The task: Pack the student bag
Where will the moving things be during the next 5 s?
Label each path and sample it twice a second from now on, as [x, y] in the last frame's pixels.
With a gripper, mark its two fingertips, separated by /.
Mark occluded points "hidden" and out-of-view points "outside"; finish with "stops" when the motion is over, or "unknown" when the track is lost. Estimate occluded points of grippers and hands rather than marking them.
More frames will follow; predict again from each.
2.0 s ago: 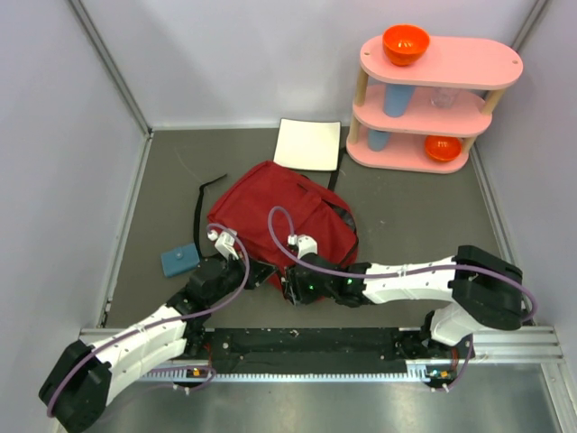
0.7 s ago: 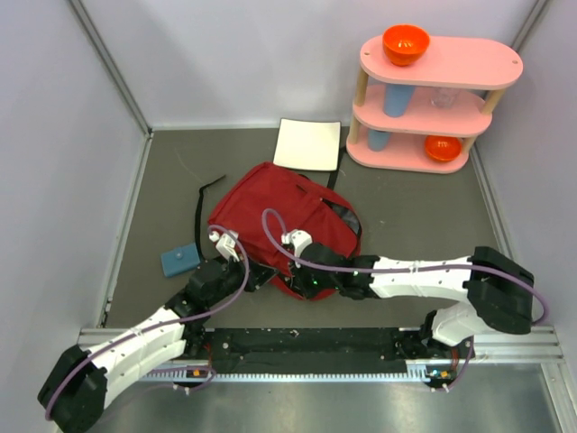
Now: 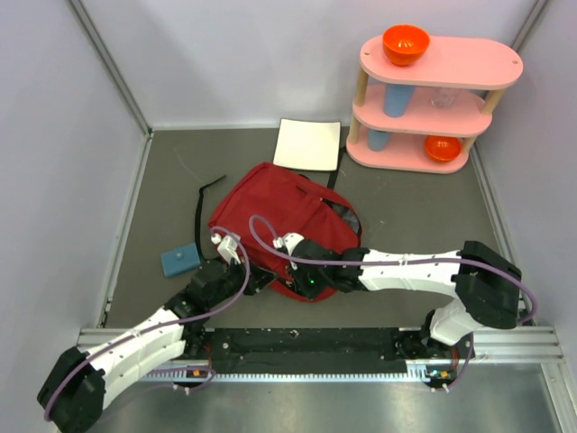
left gripper: [277, 273]/[275, 277] [274, 274]/[272, 278] [270, 273]/[268, 276] [261, 270]/[259, 274] [259, 268]/[257, 272] [259, 268]/[257, 271] [259, 267]/[257, 271] [258, 268]/[256, 271] [254, 268]/[252, 271] [253, 269]/[249, 276] [264, 270]/[253, 284]
right gripper: [286, 280]/[289, 285] [286, 281]/[290, 286] [290, 283]/[296, 289] [293, 288]/[302, 296] [273, 288]/[290, 293] [270, 290]/[284, 292] [273, 289]/[283, 291] [275, 290]/[285, 292] [276, 293]/[286, 294] [275, 295]/[285, 296] [277, 299]/[287, 301]

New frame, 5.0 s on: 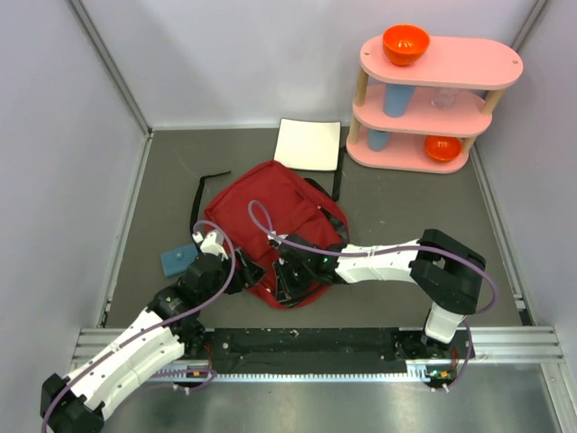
left gripper: [265, 271]/[253, 285] [260, 274]/[254, 282] [249, 271]/[247, 276] [243, 264]/[240, 270] [242, 261]/[238, 269] [257, 270]/[247, 283] [255, 279]/[250, 286] stops
right gripper: [278, 300]/[288, 301] [276, 296]/[286, 297] [281, 302]/[289, 303] [292, 297]/[298, 299] [294, 291]/[301, 292] [269, 290]/[284, 290] [269, 295]/[284, 295] [272, 297]/[285, 297] [275, 295]/[286, 296] [282, 293]/[290, 295] [296, 295]/[302, 297]

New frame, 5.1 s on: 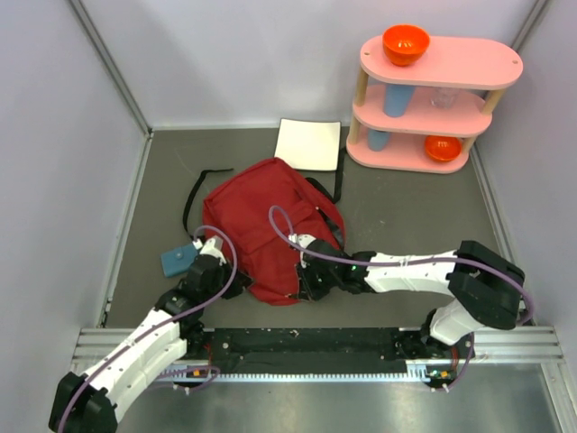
left gripper: [252, 280]/[249, 285] [253, 268]/[245, 278] [266, 255]/[248, 274] [283, 273]/[257, 286] [286, 281]/[264, 296] [274, 282]/[267, 288] [260, 277]/[256, 281] [245, 274]/[242, 280] [246, 262]/[237, 276] [290, 261]/[277, 278] [305, 265]/[295, 278]
right gripper: [298, 296]/[304, 298] [305, 285]/[309, 286] [303, 282]/[308, 284] [305, 275]/[309, 278] [307, 272]/[311, 275] [309, 273]/[313, 276] [311, 273]/[315, 275] [318, 259]/[321, 263] [325, 260]/[328, 264] [327, 264]/[330, 267] [328, 259]/[330, 263]

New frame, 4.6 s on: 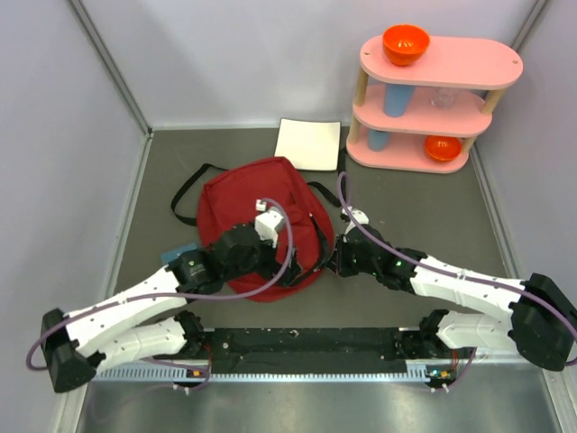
left gripper: [301, 268]/[288, 285] [306, 264]/[297, 276] [312, 261]/[306, 267] [306, 266]/[301, 271] [296, 274]/[292, 279] [303, 273]/[296, 286] [318, 265]/[312, 277] [317, 267]/[312, 272] [302, 276]/[299, 281] [290, 283]/[287, 288] [284, 286]/[281, 291]
right gripper: [327, 263]/[330, 267] [328, 258]/[330, 261] [329, 252]/[331, 256] [327, 247]/[329, 251] [325, 242]/[327, 246] [326, 248]/[328, 252] [330, 252]/[332, 256] [329, 249]/[331, 253] [322, 247]/[325, 251] [316, 245]/[318, 249] [312, 244]/[315, 247]

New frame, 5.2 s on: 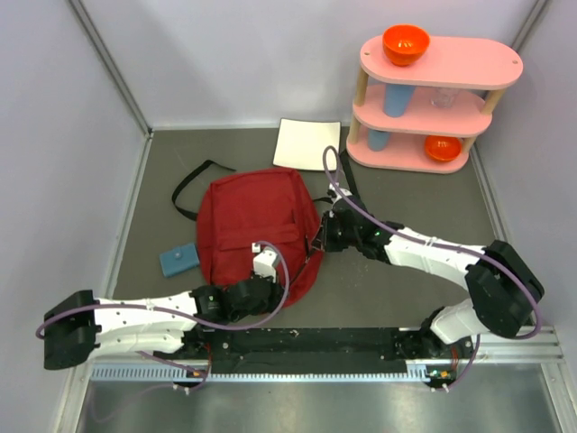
left gripper: [283, 286]/[280, 291] [295, 288]/[292, 293] [296, 288]/[294, 293] [298, 288]/[295, 293] [299, 288]/[296, 293] [299, 288]/[296, 293] [298, 289]/[296, 294] [296, 291]/[292, 297] [312, 277]/[308, 288] [315, 268]/[312, 275] [310, 277]/[306, 282]
right gripper: [312, 244]/[315, 247] [307, 255]/[318, 261] [309, 256]/[317, 262] [310, 257]/[316, 262] [313, 257]/[317, 261] [317, 256]/[320, 260] [316, 252]/[320, 257] [311, 244]/[314, 249] [319, 242]/[322, 247] [324, 241]/[326, 246] [312, 239]/[315, 243]

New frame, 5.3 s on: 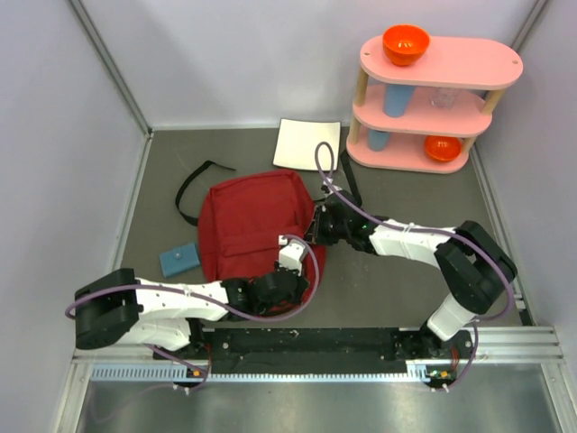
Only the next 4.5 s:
red backpack: [261, 243] [261, 245] [263, 247] [274, 245] [275, 245] [277, 246] [283, 251] [291, 258] stops
left gripper: [307, 281]/[304, 287] [303, 285]/[299, 290] [297, 288]/[295, 296] [315, 287]/[318, 308] [293, 265]/[297, 291] [273, 244]/[276, 275] [286, 225]/[289, 260] [322, 211]/[324, 246] [340, 212]/[338, 239] [345, 214]/[339, 234]
right gripper: [306, 237]/[309, 241] [305, 239]/[309, 242] [314, 233]/[317, 237] [339, 225]/[342, 228] [334, 228]/[341, 235] [330, 233]/[339, 241] [338, 249]/[344, 255] [354, 249]/[361, 262] [360, 236]/[369, 249] [360, 236]/[370, 248]

